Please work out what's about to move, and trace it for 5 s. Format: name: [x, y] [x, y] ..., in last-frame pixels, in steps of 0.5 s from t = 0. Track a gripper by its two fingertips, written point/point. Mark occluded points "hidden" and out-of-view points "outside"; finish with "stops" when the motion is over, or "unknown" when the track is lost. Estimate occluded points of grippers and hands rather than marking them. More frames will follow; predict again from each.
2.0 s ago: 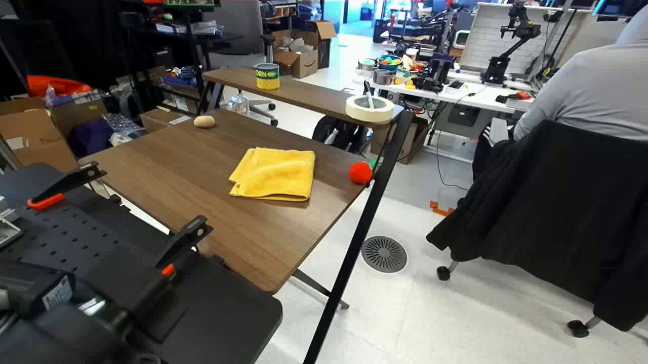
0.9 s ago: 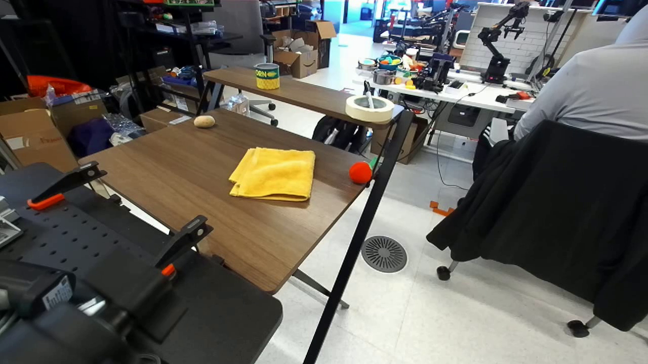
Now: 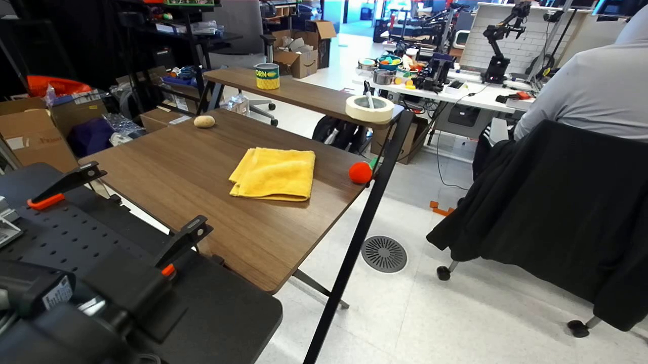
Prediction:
gripper: outside outside outside/[227, 3] outside/[230, 5] [278, 102]/[256, 94] [299, 135]/[281, 126] [299, 135]/[281, 124] [291, 151]/[276, 138] [297, 174]/[282, 162] [300, 168]/[285, 155] [302, 164]/[287, 149]

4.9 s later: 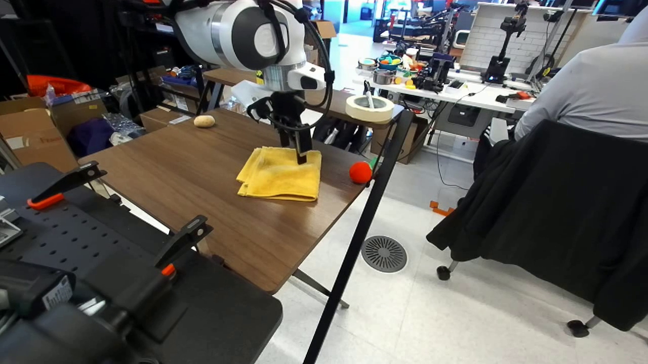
folded yellow cloth: [281, 174] [282, 174] [285, 175] [295, 171] [287, 155] [254, 145] [259, 148] [307, 170] [296, 177] [253, 185] [248, 184]
gripper: [302, 163]/[287, 148] [295, 183]/[279, 167] [299, 186]/[282, 171] [311, 193]/[297, 177] [304, 170]/[290, 155] [269, 154]/[249, 144] [271, 156]/[251, 147] [327, 182]/[308, 172] [315, 184]/[293, 178] [273, 185]/[247, 185] [270, 186]/[244, 182]

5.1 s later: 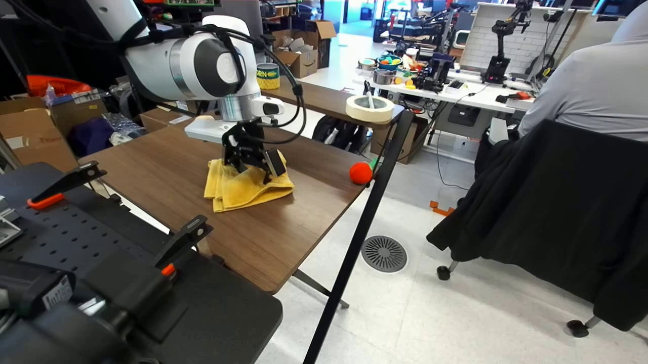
folded yellow cloth: [247, 183] [252, 199] [254, 199] [263, 202] [267, 212] [270, 222] [262, 226] [237, 223] [212, 220] [186, 205] [168, 189]
gripper: [271, 191]/[245, 184] [278, 206]/[250, 196] [278, 205]/[250, 195] [291, 211]/[264, 200] [322, 230]/[296, 214] [318, 228]/[286, 219] [283, 225]/[247, 224] [237, 220]/[197, 224] [234, 219]/[194, 223] [216, 209]/[176, 214] [195, 181]/[158, 180]

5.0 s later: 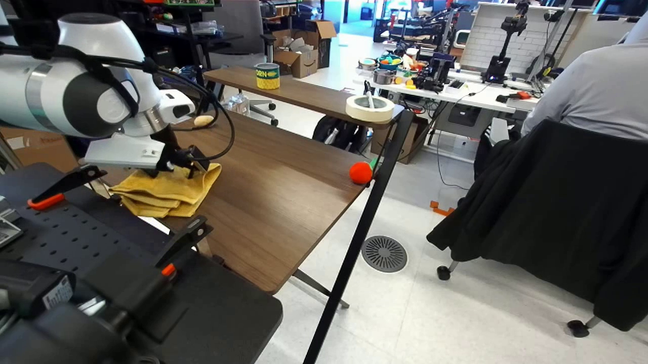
folded yellow cloth: [168, 189] [218, 179] [192, 171] [160, 163] [128, 156] [195, 180] [232, 195] [232, 194] [230, 192] [235, 190] [212, 181]
gripper: [195, 181]/[158, 180] [248, 170]/[218, 163] [233, 172]/[202, 166] [160, 159]/[125, 162] [156, 139]/[125, 144] [238, 168]/[210, 169] [279, 183]/[252, 180] [250, 167]/[217, 164] [234, 175]/[199, 171] [248, 205]/[215, 199] [235, 199]/[202, 196]

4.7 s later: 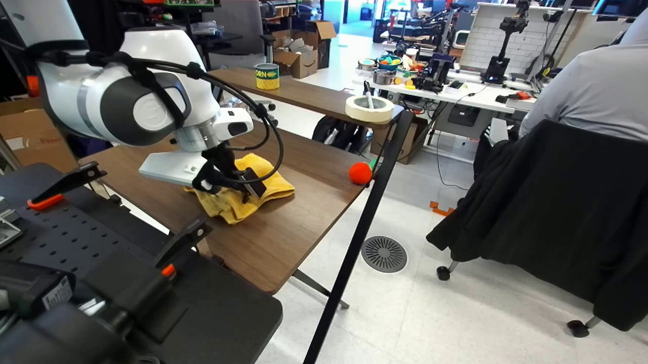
folded yellow cloth: [239, 188] [190, 175] [179, 173] [235, 181] [243, 182] stops
gripper: [251, 207]/[220, 201] [207, 190]/[172, 191] [197, 186]/[160, 190] [254, 198]/[220, 197] [262, 200]/[230, 196] [260, 178]/[226, 171] [302, 153]/[269, 144] [305, 154]/[273, 144] [338, 133]/[311, 119] [366, 147]/[345, 128] [374, 162]/[355, 144]

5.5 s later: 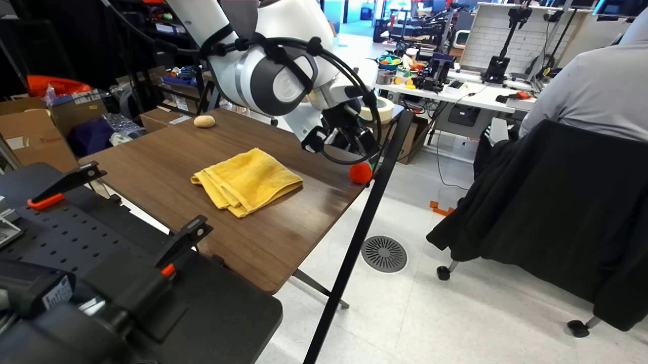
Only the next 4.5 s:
gripper: [373, 161]/[354, 143] [368, 167]/[349, 150] [359, 177]/[340, 160] [364, 169]/[348, 152] [368, 169]/[351, 152] [372, 171]/[356, 153] [371, 171]/[356, 153] [370, 175]/[357, 156] stops

